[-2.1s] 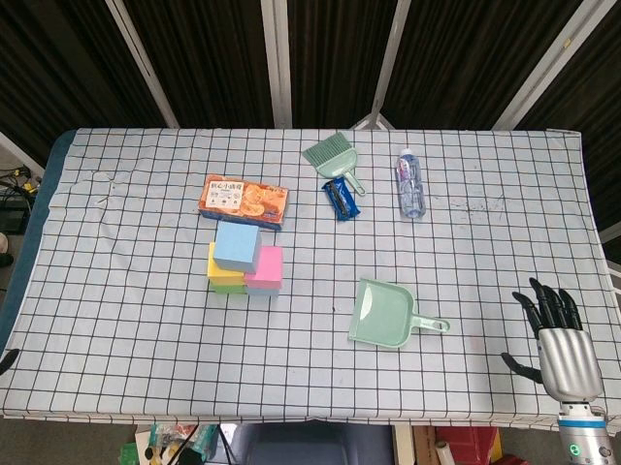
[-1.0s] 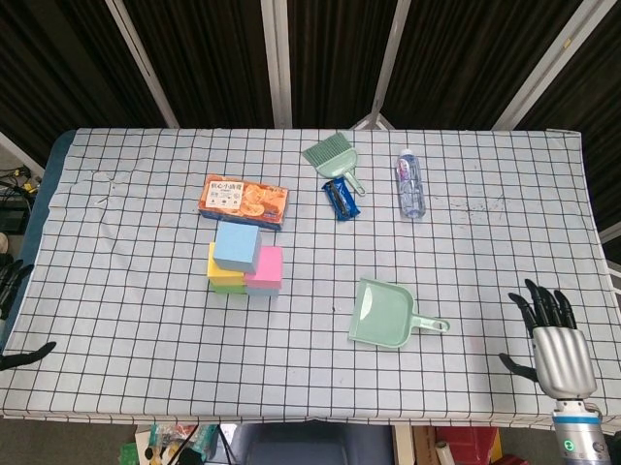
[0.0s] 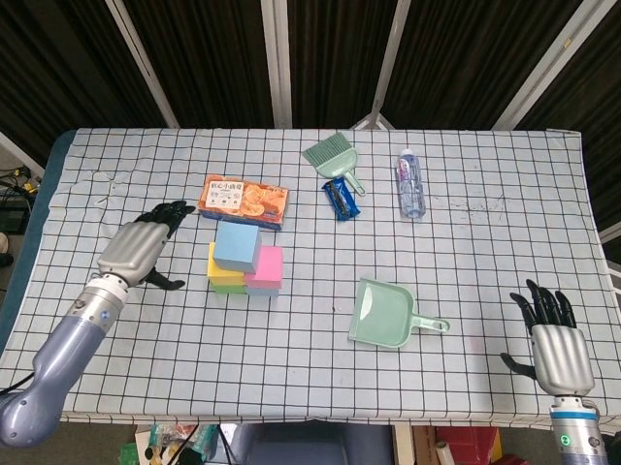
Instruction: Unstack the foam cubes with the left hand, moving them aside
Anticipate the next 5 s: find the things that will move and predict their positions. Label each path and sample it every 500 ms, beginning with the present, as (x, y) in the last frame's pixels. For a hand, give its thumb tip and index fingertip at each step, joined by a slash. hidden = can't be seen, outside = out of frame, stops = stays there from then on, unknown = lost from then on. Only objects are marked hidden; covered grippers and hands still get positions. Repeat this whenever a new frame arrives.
light blue foam cube: (238, 247) (238, 247) (239, 250) (246, 262) (254, 284) (247, 301) (232, 274) (204, 233) (159, 240) (80, 284) (97, 296)
yellow foam cube: (227, 264) (227, 264) (227, 264) (227, 264) hidden (227, 262) (228, 246) (230, 219) stops
pink foam cube: (264, 266) (264, 266) (264, 266) (264, 266) (264, 266) (264, 265) (265, 253) (271, 227) (277, 224) stops
green foam cube: (230, 275) (230, 275) (230, 275) (230, 275) hidden hidden hidden (228, 251) stops
light blue foam cube: (263, 277) (263, 277) (263, 277) (263, 277) hidden (263, 277) (263, 273) (263, 259) stops
left robot hand: (183, 283)/(194, 208) (220, 280)/(234, 208) (236, 278)/(251, 220) (246, 282)/(259, 236) (251, 305)/(268, 259) (243, 322)/(262, 277) (228, 296)/(247, 251) (194, 257)/(218, 209) (152, 265)/(172, 216) (82, 306)/(91, 256) (107, 298)/(114, 245)

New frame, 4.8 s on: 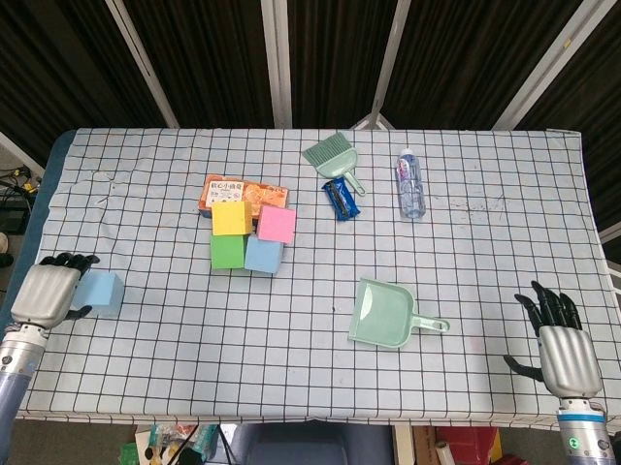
yellow foam cube: (232, 218) (232, 218) (232, 218) (232, 218) (232, 217) (232, 218) (257, 249) (270, 268) (216, 236) (191, 236) (164, 235)
pink foam cube: (277, 224) (277, 224) (277, 224) (277, 224) (277, 224) (271, 222) (301, 228) (310, 226) stops
green foam cube: (228, 251) (228, 251) (228, 251) (228, 251) (228, 249) (230, 253) (240, 286) (249, 290) stops
light blue foam cube: (264, 255) (264, 255) (264, 255) (264, 255) (264, 255) (264, 254) (289, 279) (307, 300) stops
left robot hand: (90, 308)/(98, 260) (131, 284)/(138, 224) (180, 264)/(185, 200) (233, 248)/(242, 187) (238, 239)/(250, 186) (240, 238)/(255, 190) (264, 262)/(275, 219) (273, 277)/(283, 230) (221, 257)/(234, 209) (206, 255)/(223, 202) (170, 275)/(178, 208)

